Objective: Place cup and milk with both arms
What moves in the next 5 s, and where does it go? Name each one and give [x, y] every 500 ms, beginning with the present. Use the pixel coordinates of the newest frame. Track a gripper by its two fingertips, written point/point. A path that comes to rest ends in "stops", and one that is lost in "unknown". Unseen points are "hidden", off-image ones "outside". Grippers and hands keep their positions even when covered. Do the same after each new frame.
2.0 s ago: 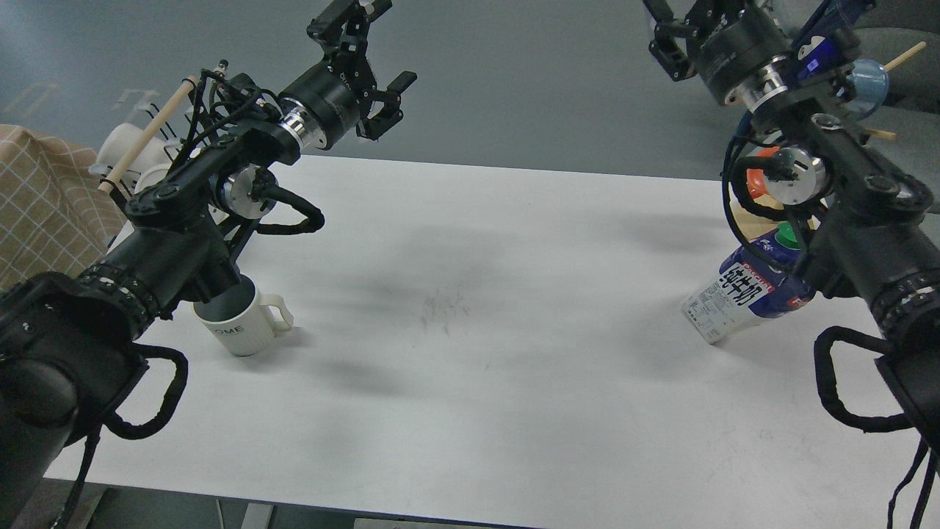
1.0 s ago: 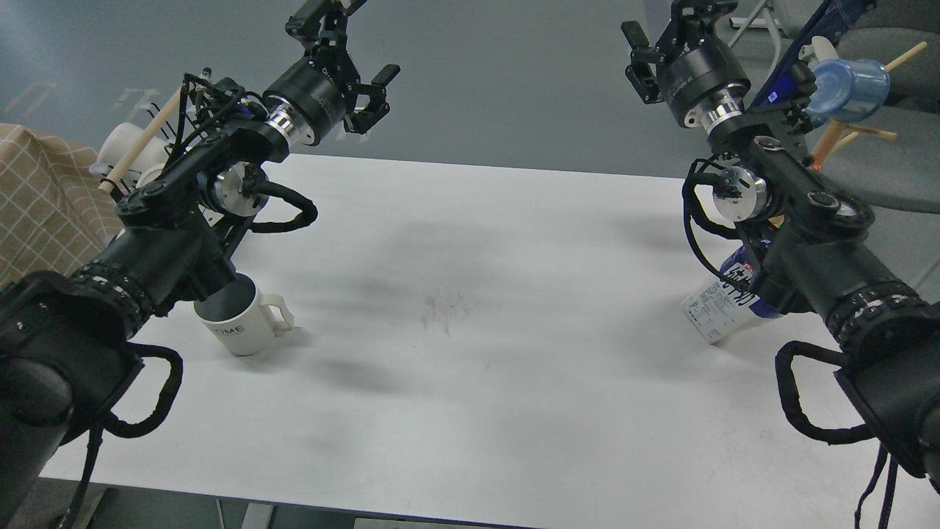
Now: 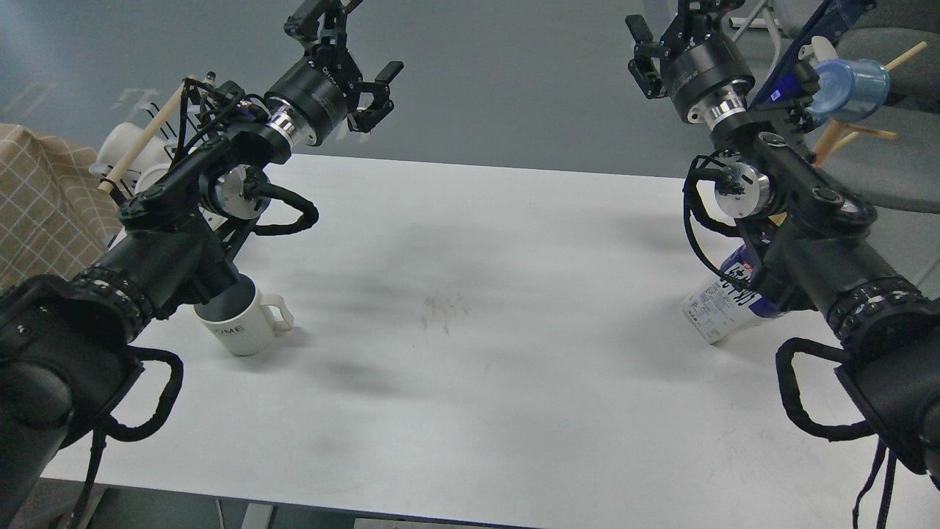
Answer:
white HOME mug: [241, 313] [241, 313] [241, 313] [241, 313] [241, 313] [241, 313] [241, 313] [241, 313] [248, 307] [289, 273] [406, 237]
robot's left gripper: outside/[394, 63] outside/[395, 61] outside/[402, 56] [383, 20]/[392, 87] [308, 176]/[270, 182] [218, 287]/[173, 274] [230, 287]/[185, 280] [231, 295]/[190, 288] [216, 300]/[216, 300] [252, 257]/[252, 257] [393, 212]/[393, 212]
robot's right gripper: outside/[631, 15] outside/[631, 15] outside/[629, 15] outside/[628, 20] outside/[616, 22] outside/[610, 34] outside/[609, 35] outside/[609, 35] outside/[609, 37] outside/[610, 36] outside

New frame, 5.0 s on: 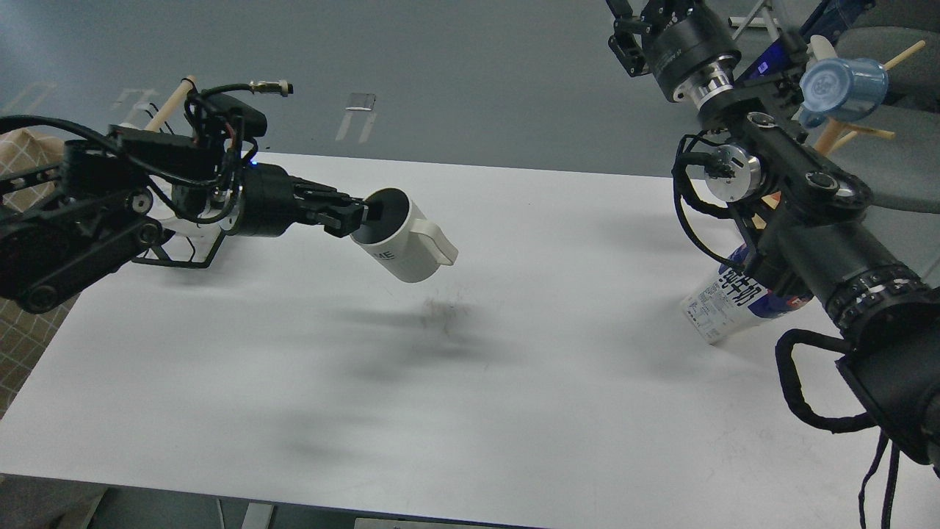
white HOME mug: [402, 235] [468, 273] [473, 287] [475, 289] [479, 292] [486, 291] stops
robot's left gripper: [387, 212]/[387, 212] [445, 249]/[445, 249] [449, 262]/[449, 262] [455, 254]/[455, 254] [458, 267]/[458, 267] [473, 269]/[463, 258] [493, 264]/[462, 231] [498, 61]/[452, 67] outside outside/[440, 5] outside/[447, 14]
robot's right gripper: outside outside outside outside outside outside outside outside [836, 35]/[868, 49] [852, 265]/[912, 229] [799, 310]/[851, 280]

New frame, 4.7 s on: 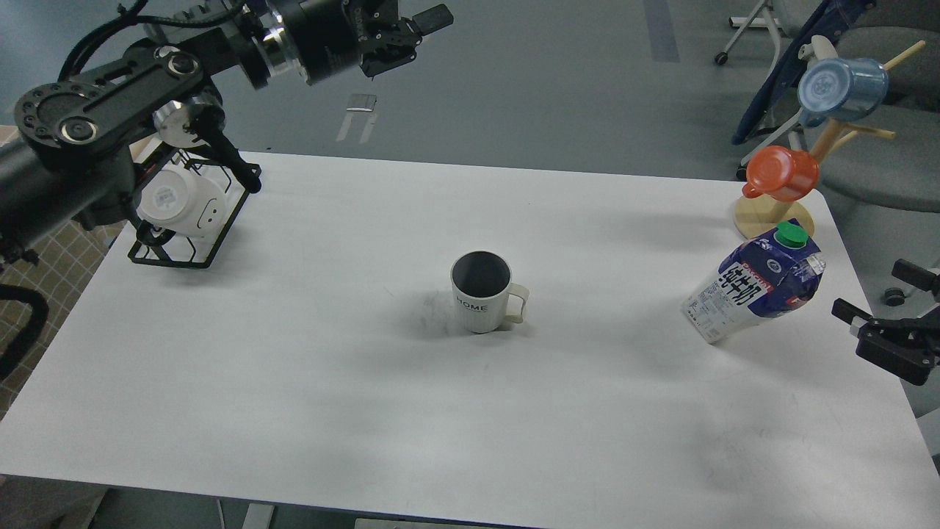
blue and white milk carton: [755, 284] [755, 284] [755, 284] [745, 268] [673, 230] [570, 208] [533, 228] stops
robot's right gripper: [837, 309]/[893, 275] [772, 317]/[822, 288] [751, 297]/[792, 275] [760, 278]/[760, 278] [722, 184]/[722, 184] [569, 207]/[569, 207] [541, 227]/[541, 227] [532, 241]/[557, 219] [532, 235]/[559, 212] [541, 233]/[569, 209] [561, 243]/[589, 218]

